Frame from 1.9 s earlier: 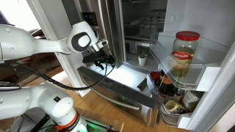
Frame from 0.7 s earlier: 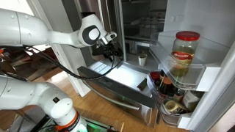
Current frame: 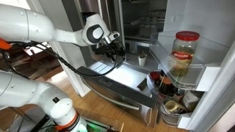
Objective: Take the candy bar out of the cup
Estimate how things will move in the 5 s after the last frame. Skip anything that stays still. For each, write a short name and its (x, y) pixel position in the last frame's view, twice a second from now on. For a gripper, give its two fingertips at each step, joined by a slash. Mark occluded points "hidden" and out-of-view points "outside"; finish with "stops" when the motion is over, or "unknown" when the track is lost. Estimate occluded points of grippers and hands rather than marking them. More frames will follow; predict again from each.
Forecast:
gripper: (125, 60)/(115, 61) (133, 53)/(123, 56) (146, 52)/(136, 55) (148, 51)/(138, 54) (146, 53)/(136, 54) (147, 52)/(138, 53) (150, 51)/(141, 51) (154, 51)/(145, 50) (156, 53)/(147, 52) (156, 56)/(147, 54) (154, 59)/(146, 56)

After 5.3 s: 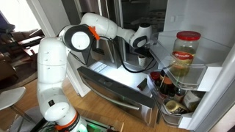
patterned paper cup: (142, 60) (143, 61) (143, 61) (141, 61) (134, 62) (127, 65) (125, 66) (125, 67) (129, 62) (133, 57) (136, 52)
wrapped candy bar: (142, 58) (142, 58) (142, 59) (140, 59) (133, 60) (126, 62) (124, 63) (123, 63) (126, 59) (128, 55) (131, 51)
gripper: (153, 60)/(145, 57) (151, 60)/(146, 58) (148, 60)/(148, 60) (146, 59)/(145, 59) (138, 61)/(138, 61) (130, 64)/(130, 64) (130, 64)/(130, 64) (128, 63)/(128, 63) (132, 57)/(132, 57) (135, 49)/(135, 50) (136, 45)/(136, 46)

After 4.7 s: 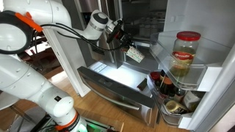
patterned paper cup: (135, 55) (138, 49) (139, 44) (140, 37) (141, 31) (142, 31) (142, 42) (140, 51) (141, 56) (143, 58) (146, 58)
wrapped candy bar: (130, 53) (132, 49) (134, 46) (131, 42) (126, 69) (124, 80) stops
gripper: (136, 47)/(135, 47) (136, 42)/(136, 43) (136, 38)/(136, 38) (135, 31)/(135, 31) (135, 26)/(135, 27) (136, 26)/(136, 27) (138, 35)/(138, 36) (139, 45)/(139, 45) (143, 51)/(142, 51) (143, 51)/(143, 51) (149, 53)/(149, 53)

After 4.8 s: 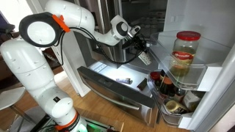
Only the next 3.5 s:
gripper: (147, 52)/(146, 52) (151, 54)/(150, 54) (149, 55)/(149, 55) (149, 58)/(148, 57) (150, 58)/(147, 55) (149, 54)/(144, 51) (144, 50)/(138, 48) (139, 50)/(133, 47)

